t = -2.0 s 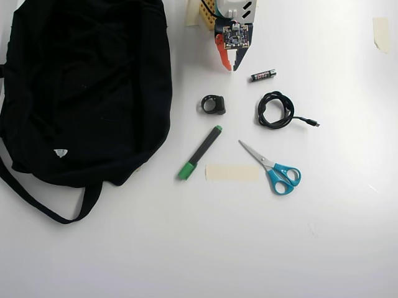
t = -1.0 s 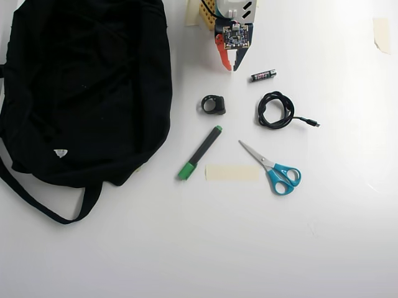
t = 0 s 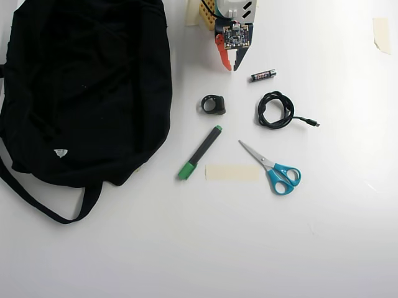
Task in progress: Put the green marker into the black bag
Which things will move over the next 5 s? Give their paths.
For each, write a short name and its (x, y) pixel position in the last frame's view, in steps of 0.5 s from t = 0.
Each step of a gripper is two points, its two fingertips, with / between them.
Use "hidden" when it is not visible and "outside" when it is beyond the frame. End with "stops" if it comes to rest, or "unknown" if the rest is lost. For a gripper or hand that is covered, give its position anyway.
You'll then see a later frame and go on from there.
gripper: (233, 70)/(233, 70) (233, 70)/(233, 70) (238, 84)/(238, 84) (245, 91)/(245, 91) (250, 97)/(250, 97) (255, 109)/(255, 109) (262, 114)/(262, 114) (268, 124)/(268, 124) (253, 157)/(253, 157) (236, 189)/(236, 189) (237, 191)/(237, 191)

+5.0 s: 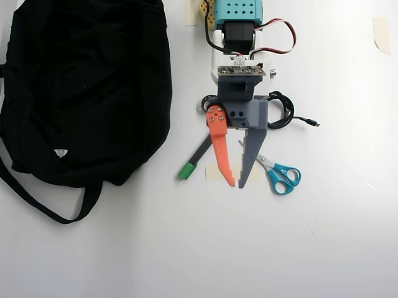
gripper: (237, 191)/(237, 191) (238, 191)/(238, 191) (235, 184)/(235, 184) (236, 165)/(236, 165) (234, 130)/(234, 130) (235, 112)/(235, 112) (237, 107)/(237, 107) (232, 110)/(222, 114) (232, 126)/(221, 130) (230, 138)/(219, 141) (226, 141)/(211, 146)

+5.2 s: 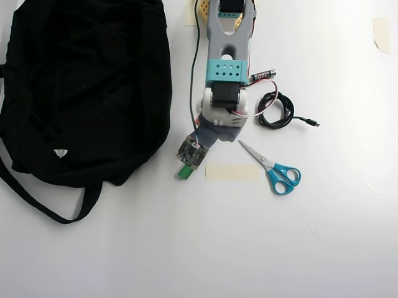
green marker: (200, 153) (200, 153) (200, 153) (200, 153) (200, 153) (201, 153) (204, 154) (208, 155) (208, 155) (212, 157) (218, 160)
gripper: (222, 141)/(206, 146) (219, 147)/(202, 151) (216, 153)/(199, 156) (216, 153)/(200, 157) (216, 153)/(200, 157) (216, 153)/(200, 157) (216, 153)/(209, 155) (216, 153)/(211, 154) (216, 153)/(212, 154) (221, 153)/(217, 154) (227, 154)/(222, 156)

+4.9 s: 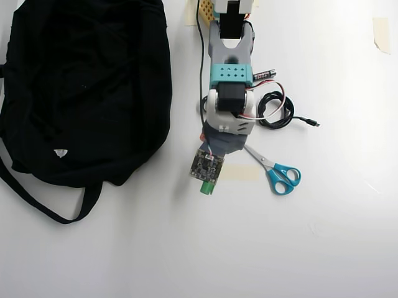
green marker: (217, 161) (223, 155) (228, 155) (231, 140) (232, 118) (204, 98) (150, 73) (84, 30) (97, 70) stops
gripper: (226, 155)/(222, 156) (227, 147)/(223, 149) (230, 146)/(227, 149) (235, 136)/(231, 138) (234, 107)/(231, 110) (222, 95)/(218, 97) (162, 82)/(158, 82) (87, 37)/(83, 33) (99, 53)/(85, 42) (220, 102)/(204, 106) (232, 94)/(231, 94)

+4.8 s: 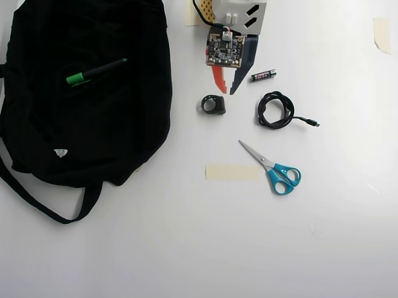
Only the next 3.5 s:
gripper: (229, 101)/(229, 101) (234, 68)/(234, 68) (239, 67)/(239, 67) (233, 74)/(233, 74) (228, 71)/(228, 71) stops

